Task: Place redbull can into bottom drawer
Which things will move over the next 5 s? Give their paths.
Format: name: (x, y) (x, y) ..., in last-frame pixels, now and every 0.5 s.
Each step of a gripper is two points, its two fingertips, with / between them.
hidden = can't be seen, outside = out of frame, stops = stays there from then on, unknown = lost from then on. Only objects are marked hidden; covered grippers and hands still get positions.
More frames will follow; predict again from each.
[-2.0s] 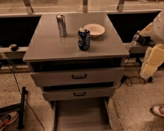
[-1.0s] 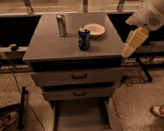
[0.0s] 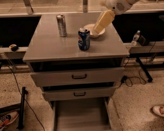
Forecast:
robot gripper with yellow fingers: (94, 33)/(100, 3) (90, 31)/(98, 2) (78, 24)/(91, 1) (70, 21)/(82, 2) (64, 19)/(79, 3) (62, 20)/(75, 4) (60, 22)/(71, 5) (58, 24)/(68, 8) (55, 24)/(65, 9) (53, 24)/(59, 14) (53, 23)/(55, 17)

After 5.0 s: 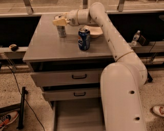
slim silver Red Bull can: (60, 26) (63, 17) (64, 10) (66, 9) (71, 13) (78, 22) (88, 40) (89, 43) (93, 51) (104, 58) (107, 61)
robot gripper with yellow fingers: (53, 23)/(55, 17) (56, 11)/(58, 6) (57, 3)/(59, 1) (59, 1)/(61, 0) (64, 5)/(67, 0) (71, 15)/(73, 7) (80, 35)/(81, 28) (81, 38)/(83, 31) (86, 48)/(88, 41) (98, 57)/(99, 50) (101, 61)/(101, 53)

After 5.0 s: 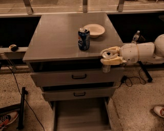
slim silver Red Bull can: (107, 61) (107, 70) (110, 87) (111, 92) (107, 96) (99, 106) (96, 110) (92, 109) (87, 109) (84, 109) (83, 110)
robot gripper with yellow fingers: (101, 61)/(101, 53) (102, 69)/(102, 61) (106, 86)/(105, 79) (107, 92)/(107, 84) (105, 96)/(104, 89) (96, 106)/(97, 99) (93, 111)/(93, 104) (89, 110)/(90, 103) (83, 110)/(84, 104) (81, 111)/(81, 105) (79, 113)/(80, 106)

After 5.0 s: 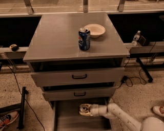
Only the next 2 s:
slim silver Red Bull can: (83, 110) (81, 114) (80, 117) stops
robot gripper with yellow fingers: (79, 113)/(80, 106) (78, 116)/(78, 110) (77, 119)/(77, 113) (77, 120)/(77, 113) (77, 123)/(77, 113)

